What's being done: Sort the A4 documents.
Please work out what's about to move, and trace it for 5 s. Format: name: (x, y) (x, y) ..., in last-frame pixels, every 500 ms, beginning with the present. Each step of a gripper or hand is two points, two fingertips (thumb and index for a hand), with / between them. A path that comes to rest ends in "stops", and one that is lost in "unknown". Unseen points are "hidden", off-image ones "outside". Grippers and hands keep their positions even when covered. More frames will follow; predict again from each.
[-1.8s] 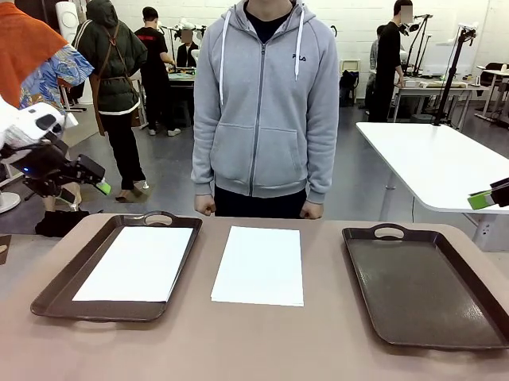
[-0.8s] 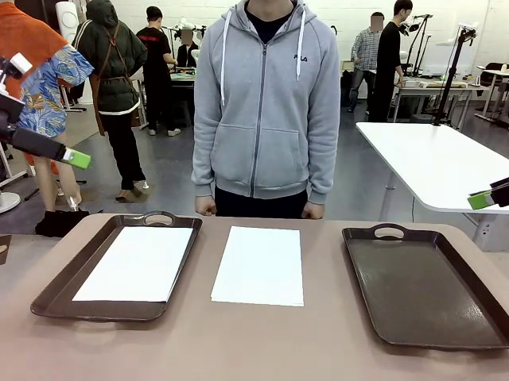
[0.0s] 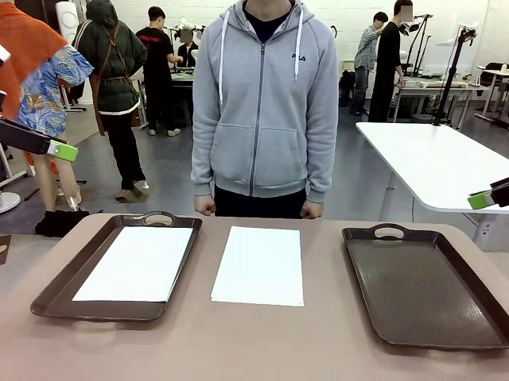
white A4 sheet: (261, 266) (261, 266) (261, 266) (261, 266) (261, 266) (261, 266) (259, 263) (277, 200) (286, 170) (281, 168) (270, 163)
hand on the left: (213, 211)/(208, 214) (213, 211)/(207, 214) (215, 206)/(209, 210) (227, 209)/(216, 215) (241, 226)/(224, 232) (238, 231)/(226, 229) (225, 223)/(220, 225) (230, 183)/(226, 188) (241, 161)/(237, 168) (242, 157)/(235, 164) (237, 151)/(231, 159)
hand on the right: (302, 214)/(308, 217) (301, 214)/(307, 217) (299, 211)/(305, 215) (296, 212)/(304, 218) (293, 221)/(304, 232) (289, 222)/(302, 235) (290, 221)/(302, 235) (300, 186)/(307, 202) (307, 162)/(318, 170) (307, 163)/(318, 169) (302, 160)/(308, 168)

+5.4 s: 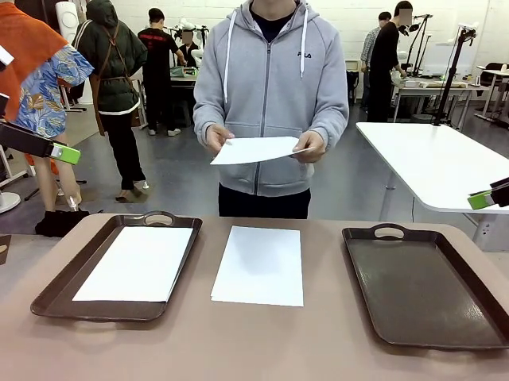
white A4 sheet: (258, 150) (268, 147) (264, 145) (266, 150) (267, 154) (265, 156) stops
hand on the left: (234, 137)/(226, 149) (238, 146)/(233, 153) (233, 148)/(235, 154) (237, 151)/(233, 159) (240, 152)/(233, 160) (239, 153)/(231, 160) (235, 155)/(227, 161) stops
hand on the right: (294, 150)/(293, 156) (295, 144)/(301, 155) (357, 127)/(369, 133) (402, 210)/(429, 225) (410, 216)/(437, 234) (410, 214)/(436, 233) (406, 212)/(433, 229) (403, 211)/(431, 228) stops
robot's right gripper: (492, 191)/(471, 202) (492, 191)/(471, 202) (492, 191)/(471, 202) (492, 191)/(471, 202) (492, 191)/(471, 202) (492, 191)/(471, 202) (492, 191)/(471, 202) (492, 191)/(471, 202) (470, 185)/(452, 191) (425, 169)/(413, 155) (371, 167)/(360, 143)

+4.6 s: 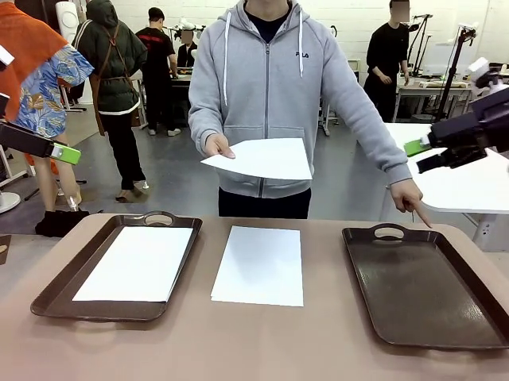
white A4 sheet: (265, 158) (263, 156) (262, 155) (262, 154) (262, 154) (261, 154) (259, 155) (257, 156) (255, 154) (252, 155) (251, 158)
hand on the left: (234, 157)/(226, 162) (233, 156)/(224, 161) (231, 155)/(223, 160) (231, 154)/(223, 160) (231, 154)/(223, 160) (231, 154)/(222, 160) (229, 155)/(221, 160) (228, 155)/(220, 160) (228, 154)/(219, 160) (226, 151)/(217, 158) (223, 150)/(212, 158)
robot's right gripper: (416, 167)/(403, 151) (363, 166)/(352, 142) (325, 167)/(317, 137) (305, 169)/(300, 137) (298, 166)/(295, 133) (289, 166)/(287, 132) (285, 163)/(284, 132) (279, 157)/(279, 141) (278, 150)/(278, 149) stops

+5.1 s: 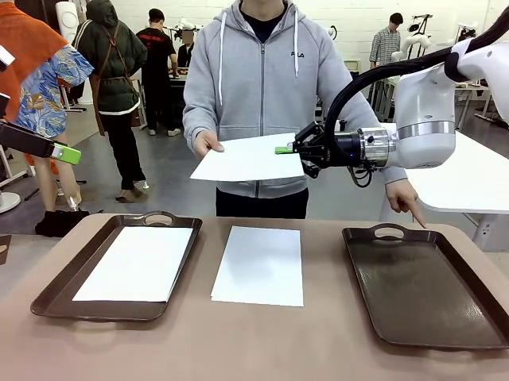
white A4 sheet: (251, 159) (259, 162) (267, 166) (281, 175) (320, 206) (360, 236) (393, 261) (403, 264) (412, 266) (412, 268) (411, 271)
hand on the left: (223, 150)/(212, 158) (219, 173)/(210, 179) (216, 195)/(208, 199) (213, 214)/(207, 216) stops
robot's right gripper: (278, 151)/(278, 151) (278, 151)/(278, 151) (278, 151)/(278, 151) (279, 149)/(279, 149) (323, 152)/(323, 151) (368, 204)/(368, 204) (398, 237)/(398, 237) (407, 235)/(407, 235) (424, 242)/(424, 241) (419, 246)/(419, 246) (425, 248)/(425, 248)

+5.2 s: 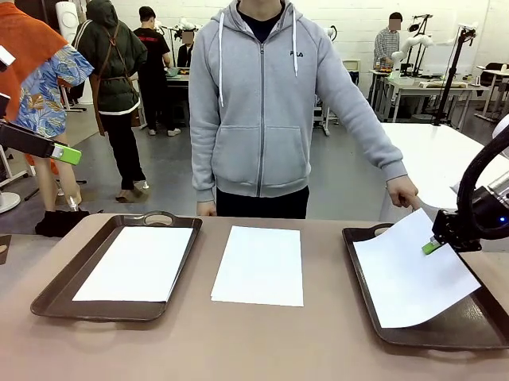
white A4 sheet: (412, 271) (405, 274) (409, 273) (411, 278) (413, 278) (415, 279) (416, 281) stops
hand on the right: (398, 206)/(424, 220) (395, 204)/(423, 220) (393, 203)/(419, 219) (392, 203)/(418, 220) (393, 204)/(420, 221) (394, 205)/(423, 221) (394, 205)/(423, 221) (394, 205)/(421, 221) (393, 205)/(420, 221) (364, 206)/(383, 219) (316, 208)/(322, 214)
robot's right gripper: (424, 252)/(424, 251) (416, 257)/(416, 257) (422, 260)/(422, 260) (425, 267)/(424, 267) (429, 268)/(425, 265) (437, 268)/(423, 259) (449, 266)/(424, 253) (455, 264)/(426, 249) stops

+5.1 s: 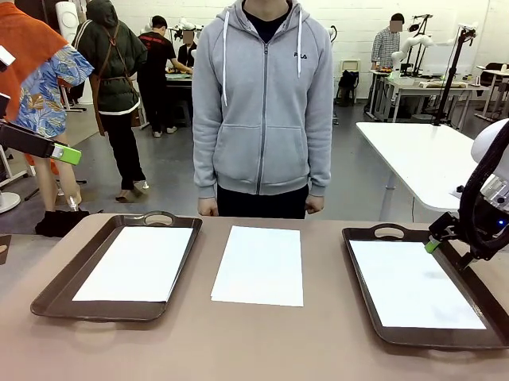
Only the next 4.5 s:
hand on the left: (216, 214)/(210, 216) (214, 212)/(208, 215) (214, 212)/(208, 215) (214, 213)/(208, 216) (215, 214)/(208, 216) (215, 214)/(209, 217) (216, 211)/(210, 214) (219, 200)/(212, 203) (224, 214)/(216, 216) (229, 227)/(220, 229)
hand on the right: (306, 209)/(310, 213) (304, 211)/(309, 216) (305, 211)/(309, 216) (305, 212)/(309, 217) (306, 213)/(311, 217) (307, 214)/(312, 218) (308, 212)/(313, 215) (307, 200)/(313, 204) (302, 212)/(309, 218) (296, 225)/(306, 232)
robot's right gripper: (456, 265)/(427, 250) (462, 245)/(432, 235) (474, 190)/(448, 189) (500, 148)/(490, 150) (478, 149)/(476, 155) (478, 154)/(478, 161) stops

